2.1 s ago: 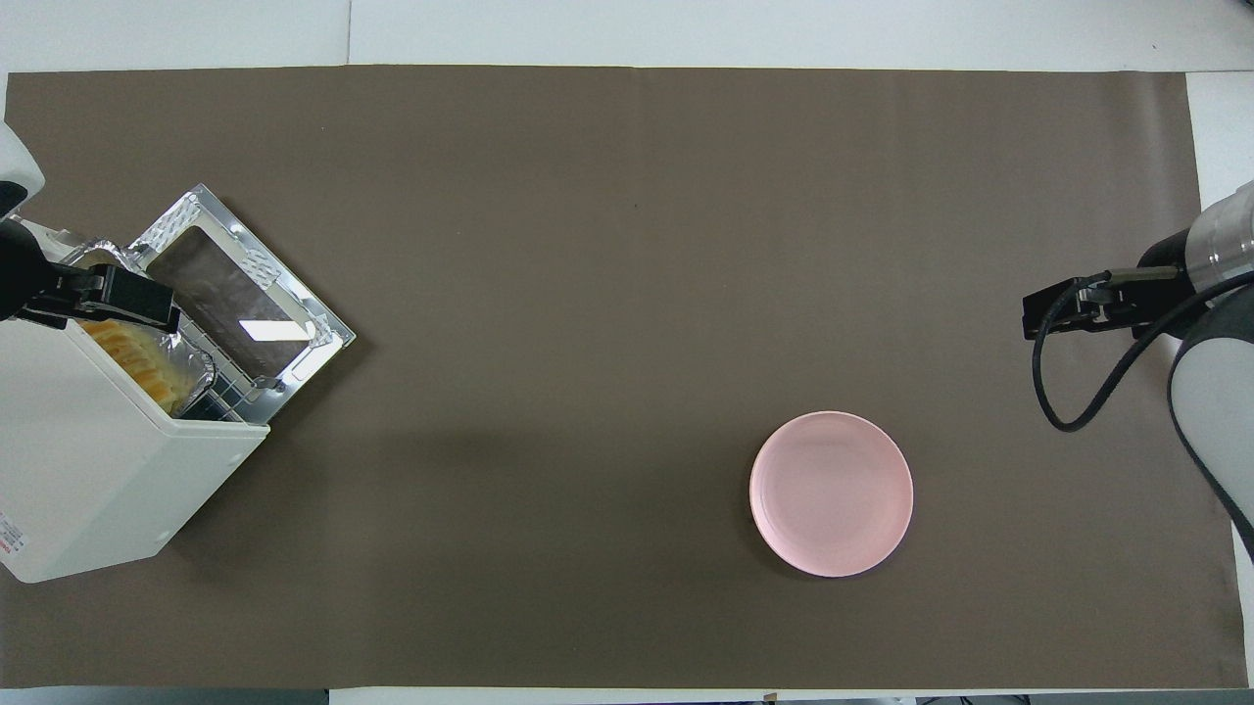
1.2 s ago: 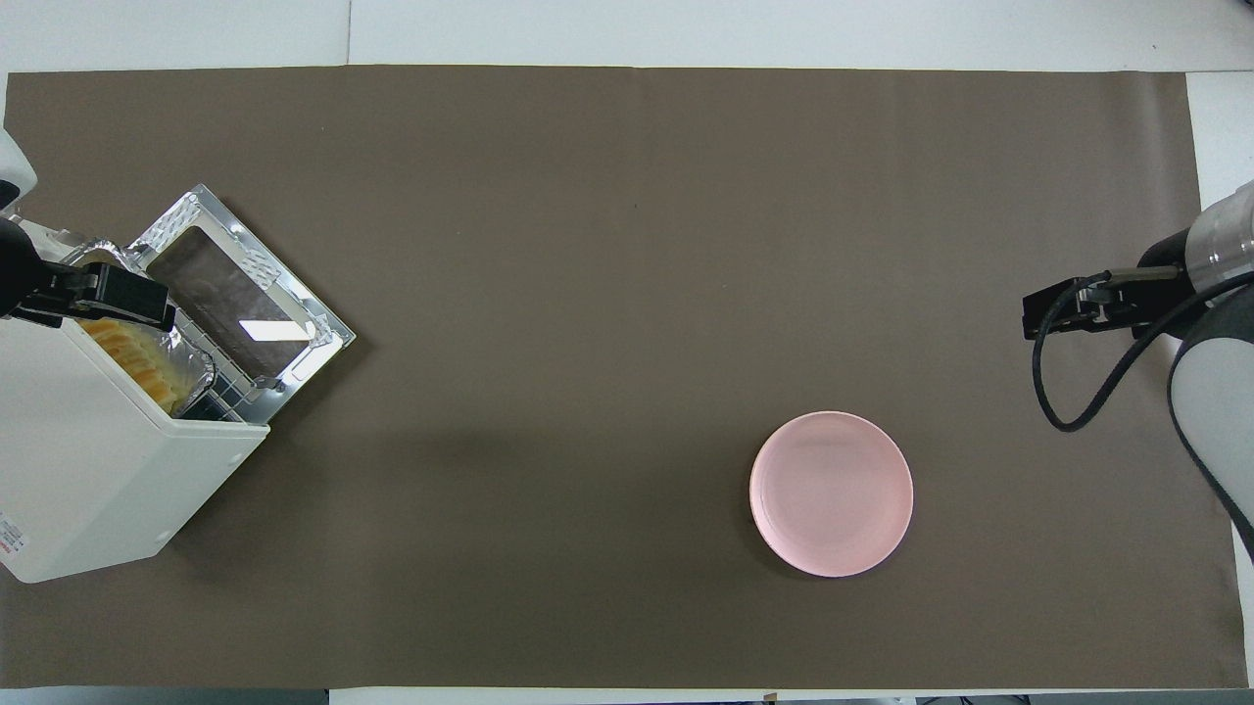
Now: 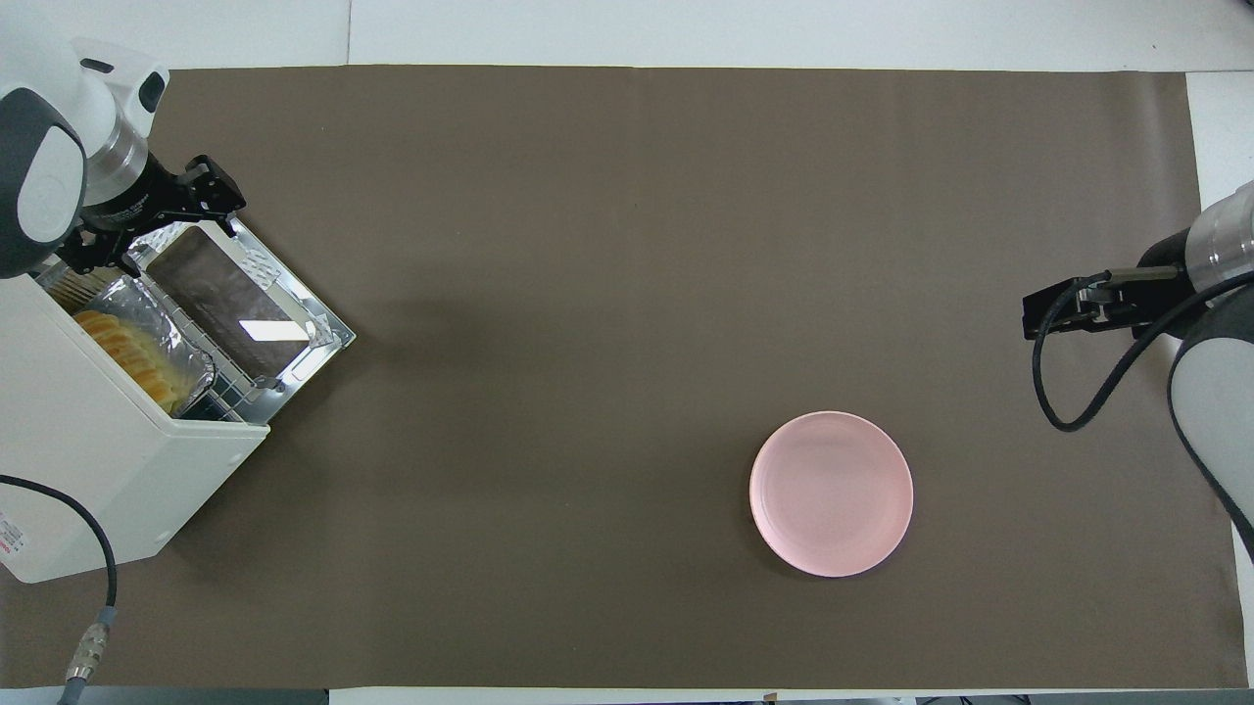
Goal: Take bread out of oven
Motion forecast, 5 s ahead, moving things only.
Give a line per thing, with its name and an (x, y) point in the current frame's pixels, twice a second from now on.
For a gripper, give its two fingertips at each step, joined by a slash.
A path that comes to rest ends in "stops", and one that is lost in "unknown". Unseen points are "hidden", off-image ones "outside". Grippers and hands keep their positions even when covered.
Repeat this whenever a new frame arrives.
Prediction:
aluminium foil tray: (133, 329) (133, 329) (133, 329) (133, 329) (155, 319) (288, 280) (491, 277) (583, 315) stops
golden ridged bread roll: (129, 356) (129, 356) (129, 356) (129, 356) (147, 345) (278, 296) (478, 289) (568, 325) stops
robot's left gripper: (218, 227)/(129, 265) (216, 239)/(141, 283) (214, 264)/(142, 309) (212, 280)/(155, 320) (192, 297)/(190, 298) (318, 227)/(316, 227) (554, 271)/(553, 271) (637, 323)/(635, 323) (648, 312)/(617, 310) (455, 210)/(364, 226) (209, 293)/(98, 300)
robot's right gripper: (1135, 326)/(1034, 326) (1135, 326)/(1034, 326) (1135, 326)/(1034, 326) (1135, 326)/(1034, 326) (1135, 326)/(1034, 326) (1135, 326)/(1034, 326) (1135, 326)/(1034, 326) (1135, 326)/(1034, 326) (1157, 341)/(1055, 344) (1122, 326)/(1021, 337) (891, 274)/(810, 302)

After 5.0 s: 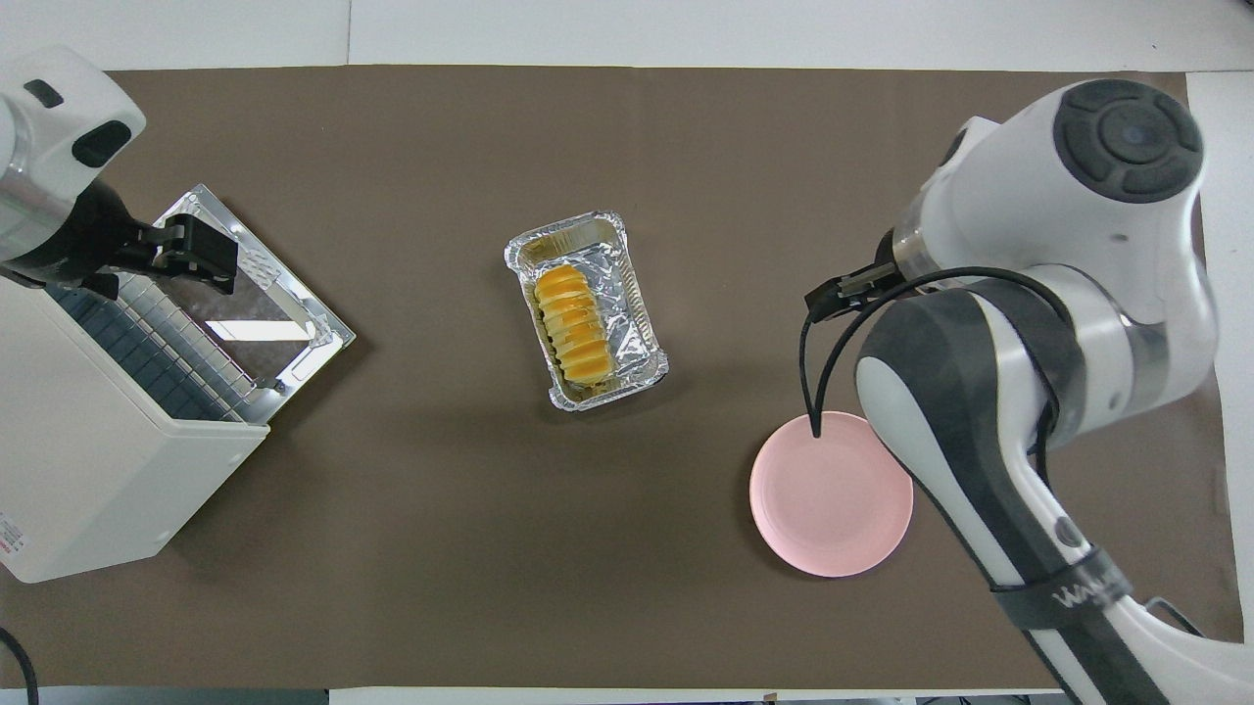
aluminium foil tray: (586, 311) (586, 311) (586, 311) (586, 311) (583, 310) (611, 293) (721, 257) (796, 261) (809, 282) stops
golden ridged bread roll: (572, 323) (572, 323) (572, 323) (572, 323) (571, 324) (602, 309) (710, 274) (778, 277) (788, 298) stops
robot's left gripper: (219, 282)/(108, 289) (192, 364)/(82, 374) (188, 378)/(83, 389) (187, 382)/(81, 392) stops
robot's right gripper: (909, 279)/(827, 307) (731, 264)/(660, 292) (681, 275)/(611, 297) (669, 279)/(608, 298) (641, 291)/(615, 299) (641, 277)/(640, 278) (778, 232)/(777, 232) (845, 262)/(844, 262) (870, 266)/(839, 268) (889, 249)/(816, 262) (837, 260)/(770, 270)

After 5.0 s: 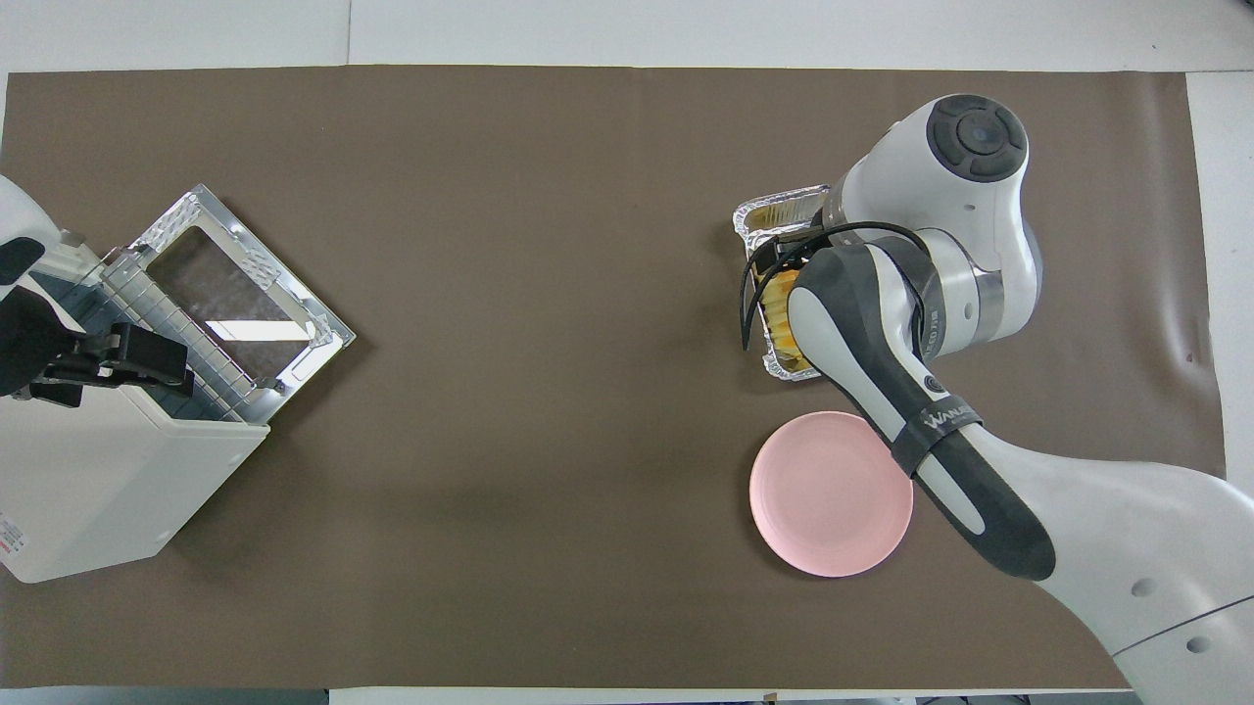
golden ridged bread roll: (788, 298) (788, 298) (789, 297) (802, 298) (857, 344) (882, 463) (856, 484) (835, 496) stops
robot's right gripper: (840, 258)/(773, 268) (822, 273)/(764, 279) (806, 284)/(771, 287) (803, 283)/(796, 284) (867, 327)/(860, 328) (889, 454)/(883, 454) (858, 484)/(851, 484) (843, 487)/(837, 488) (856, 475)/(814, 482) (951, 394)/(865, 402) (1124, 332)/(1015, 342)

